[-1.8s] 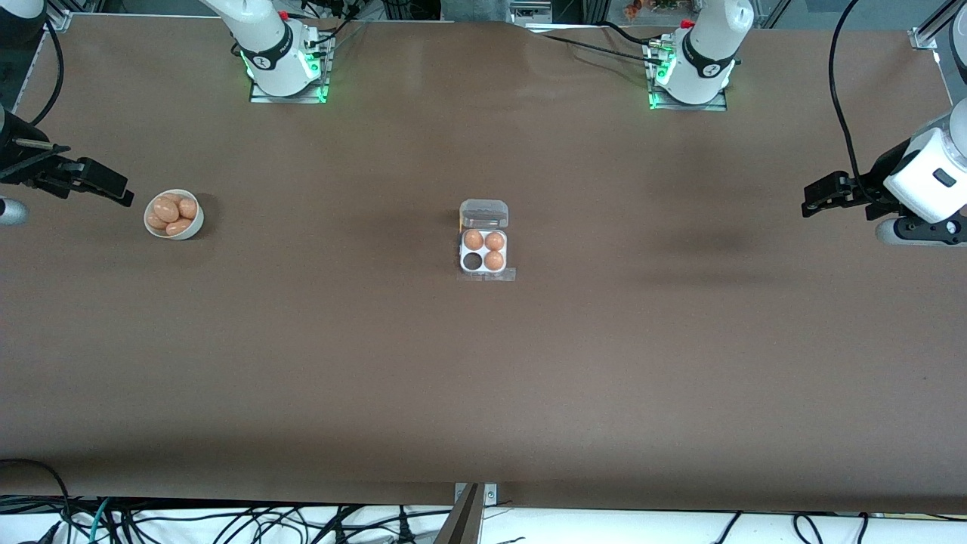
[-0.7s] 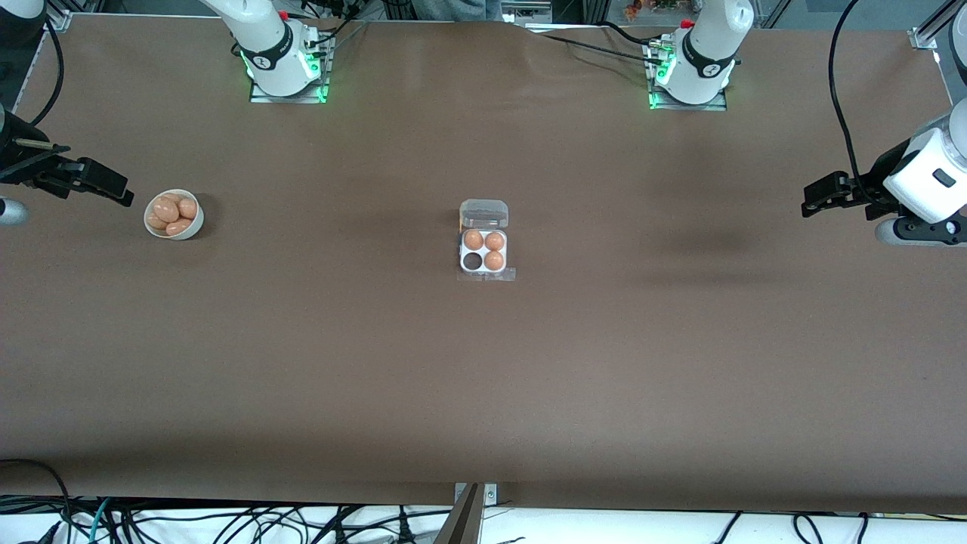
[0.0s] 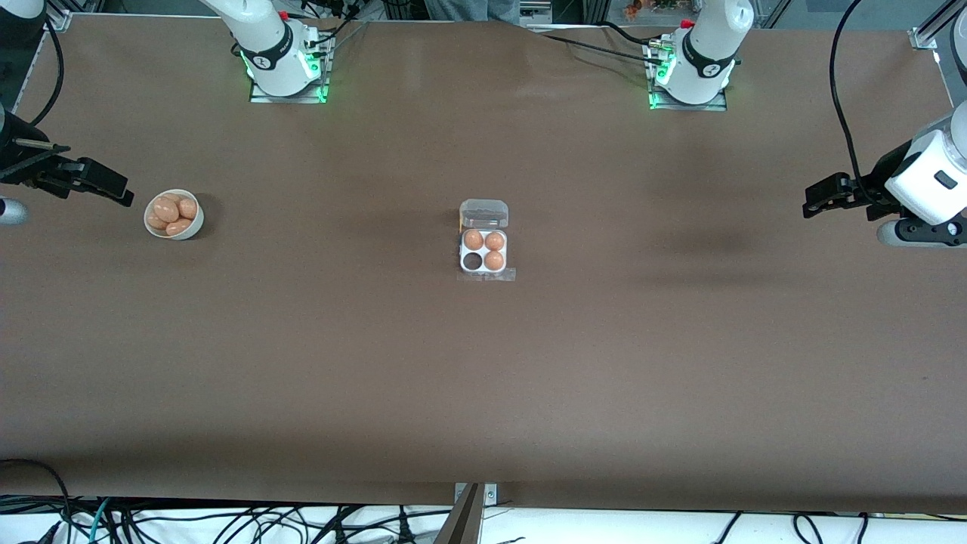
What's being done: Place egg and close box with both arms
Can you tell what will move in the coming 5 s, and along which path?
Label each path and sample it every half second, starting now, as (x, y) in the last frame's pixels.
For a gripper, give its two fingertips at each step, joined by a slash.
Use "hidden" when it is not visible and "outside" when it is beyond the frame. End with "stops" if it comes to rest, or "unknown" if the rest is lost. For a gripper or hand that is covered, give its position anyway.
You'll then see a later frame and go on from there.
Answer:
brown egg: (166, 210) (166, 210) (166, 210) (166, 210) (166, 210) (166, 210) (166, 210) (166, 210) (166, 211) (166, 212) (186, 219)
robot's right gripper: (70, 193)/(128, 200) (70, 193)/(128, 200) (80, 196)/(136, 203) (118, 223)/(168, 225) (120, 225)/(163, 219) (144, 224)/(181, 210) (144, 224)/(179, 208) (151, 221)/(178, 208) stops

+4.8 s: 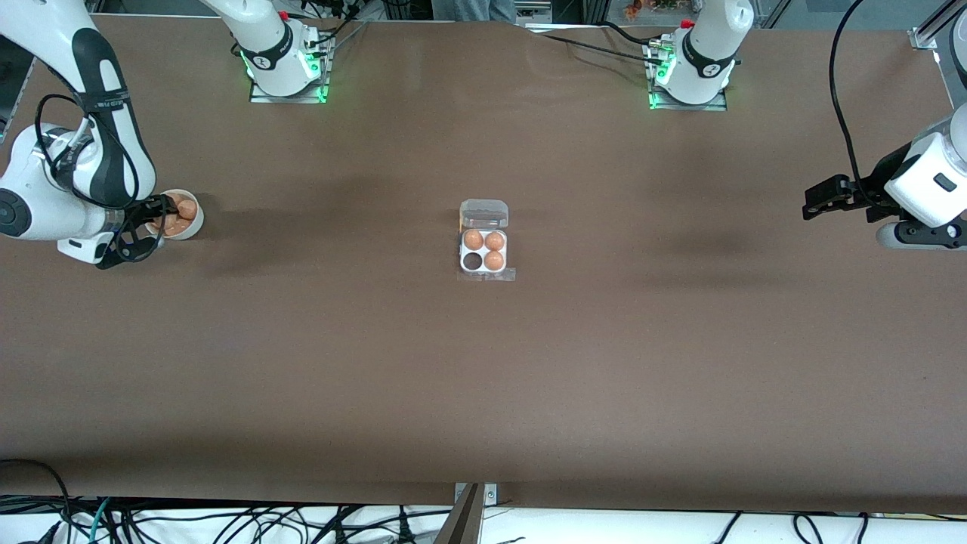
brown egg: (166, 213) (209, 225) (257, 238) (339, 252) (392, 260) (424, 259) (456, 259) (472, 256) stops
robot's left gripper: (807, 213)/(866, 215) (807, 214)/(866, 215) (807, 214)/(866, 215) (811, 214)/(870, 216) (813, 215)/(873, 217) (819, 219)/(878, 219) (823, 224)/(882, 223) (830, 226)/(888, 224) (830, 226)/(887, 224) (829, 226)/(886, 224) (811, 226)/(867, 226)
robot's right gripper: (155, 217)/(174, 210) (172, 220)/(191, 214) (251, 236)/(268, 236) (333, 247)/(347, 254) (393, 250)/(401, 264) (439, 242)/(445, 257) (464, 246)/(470, 261) (474, 247)/(481, 262) (482, 243)/(488, 258) (478, 241)/(490, 268) (429, 258)/(452, 277)

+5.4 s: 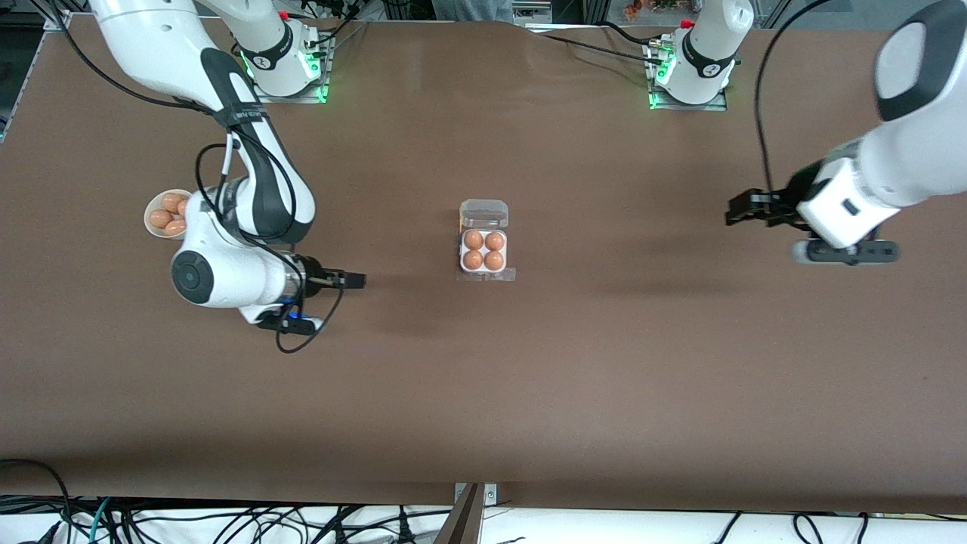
robot's left gripper: (726, 218)/(765, 219) (607, 191)/(619, 190) (556, 183)/(563, 182) (515, 169)/(521, 169) (498, 169)/(504, 168) (488, 174)/(494, 174) (482, 181)/(486, 180) (481, 186)/(486, 185) (482, 193)/(485, 192) (484, 205)/(488, 204) (494, 232)/(498, 231)
robot's right gripper: (323, 275)/(360, 280) (205, 263)/(255, 263) (118, 210)/(177, 216) (94, 186)/(154, 193) (72, 187)/(131, 196) (77, 194)/(136, 202) (78, 192)/(137, 201) stops

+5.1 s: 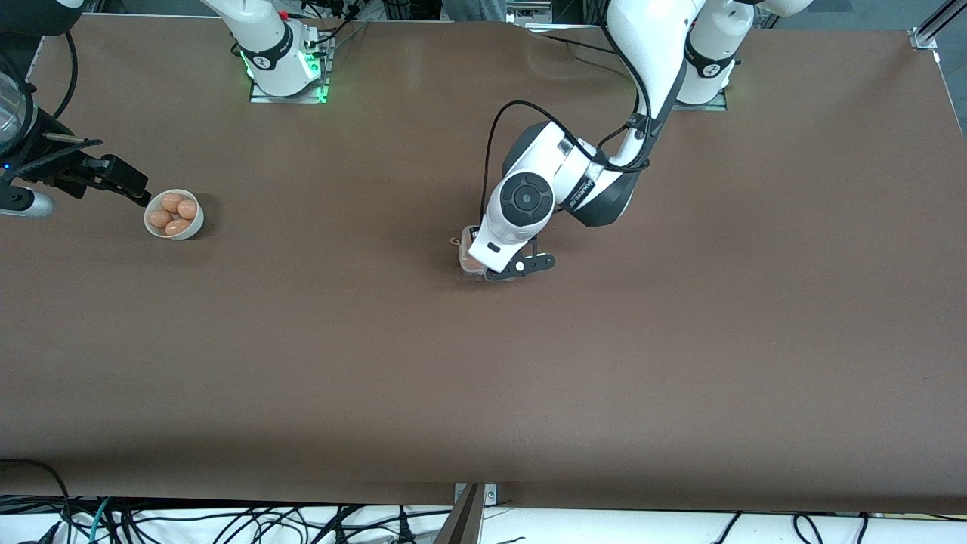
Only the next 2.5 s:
robot's left gripper: (496, 235)/(501, 234) (542, 247)/(568, 244) (671, 274)/(729, 267) (778, 280)/(842, 274) (830, 282)/(887, 277) (828, 266)/(887, 264)

